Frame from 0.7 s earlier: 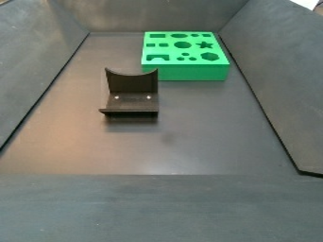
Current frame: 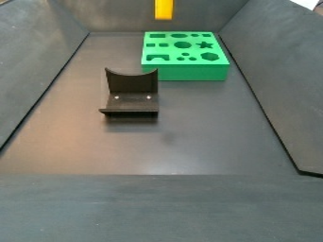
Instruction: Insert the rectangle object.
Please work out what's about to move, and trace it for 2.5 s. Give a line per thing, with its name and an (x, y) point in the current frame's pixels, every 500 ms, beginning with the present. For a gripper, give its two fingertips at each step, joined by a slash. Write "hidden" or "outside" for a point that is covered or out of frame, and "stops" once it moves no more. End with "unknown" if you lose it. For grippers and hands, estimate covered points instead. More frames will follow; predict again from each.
yellow rectangular block: (164, 9) (158, 12) (152, 16) (154, 17) (157, 17) (154, 19)
robot gripper: outside outside outside outside (145, 6)/(165, 5) (144, 13)/(164, 13)

